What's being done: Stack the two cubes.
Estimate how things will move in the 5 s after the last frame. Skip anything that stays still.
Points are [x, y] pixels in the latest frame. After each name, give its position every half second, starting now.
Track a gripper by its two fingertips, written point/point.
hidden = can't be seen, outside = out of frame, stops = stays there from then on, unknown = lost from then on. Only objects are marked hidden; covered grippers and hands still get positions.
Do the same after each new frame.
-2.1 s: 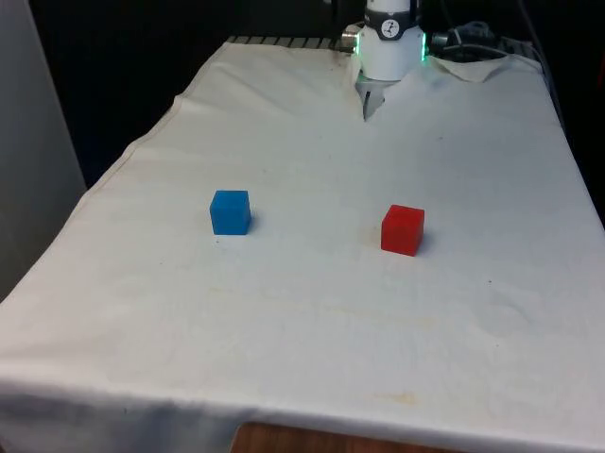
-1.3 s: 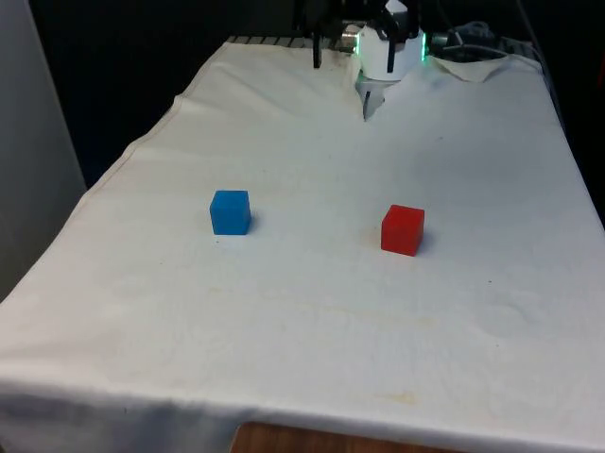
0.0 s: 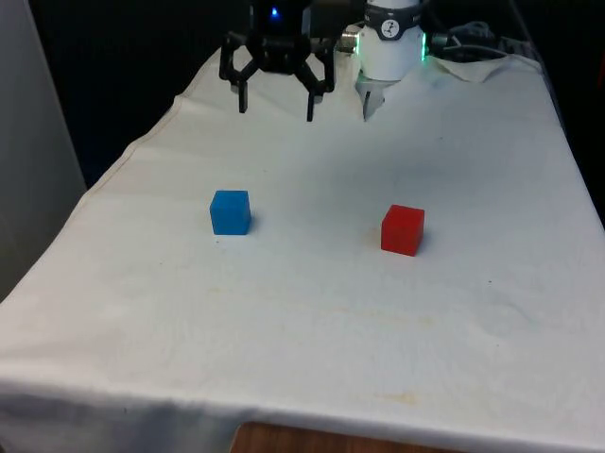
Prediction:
black robot gripper: [243, 111]/[309, 120] [225, 134]/[290, 139] [211, 160]/[276, 162] [197, 178]/[261, 178] [185, 193]/[249, 192] [186, 204]/[244, 198] [179, 204]/[239, 198] [181, 196]/[244, 193] [185, 195]/[247, 193] [187, 201]/[248, 199] [194, 208]/[250, 206]

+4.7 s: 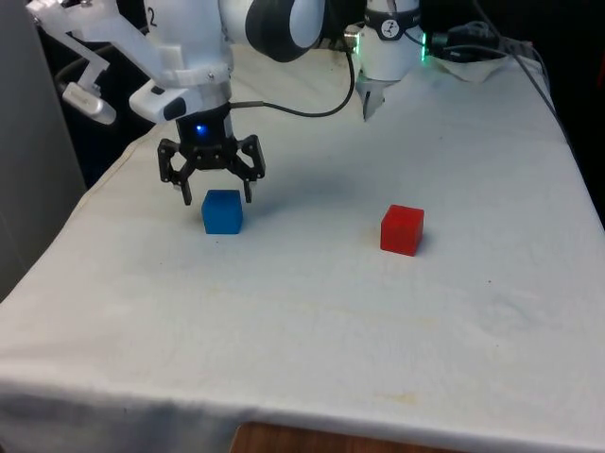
blue cube: [222, 211] [222, 211] [224, 211] [231, 196] [240, 170] [259, 165] [281, 164] [303, 167] [330, 171] [355, 175] [380, 179]
black robot gripper: [188, 204]/[249, 201] [198, 211]/[251, 210] [206, 217]/[248, 215] [214, 203]/[252, 201] [222, 177]/[263, 175] [241, 172]/[282, 170] [261, 172]/[304, 170] [283, 175]/[326, 173] [309, 178]/[352, 177] [334, 182]/[378, 182] [358, 186]/[403, 186]

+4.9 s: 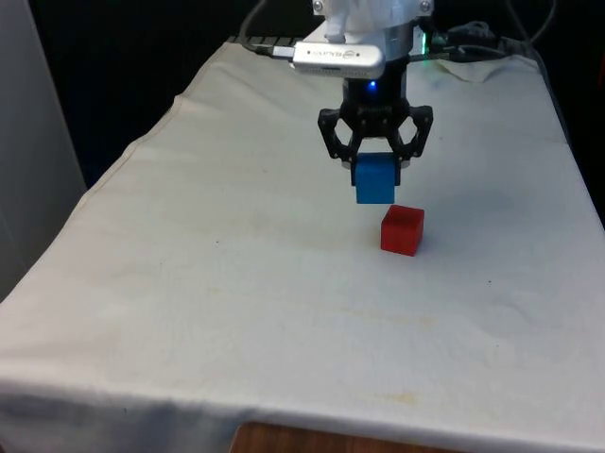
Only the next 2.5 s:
blue cube: [375, 178] [399, 182] [414, 190] [412, 197] [413, 201] [417, 202]
black robot gripper: [354, 185]/[398, 185] [376, 189]/[421, 189] [392, 196]/[436, 195] [390, 204]/[434, 204] [389, 207]/[435, 207] [384, 204]/[444, 204]

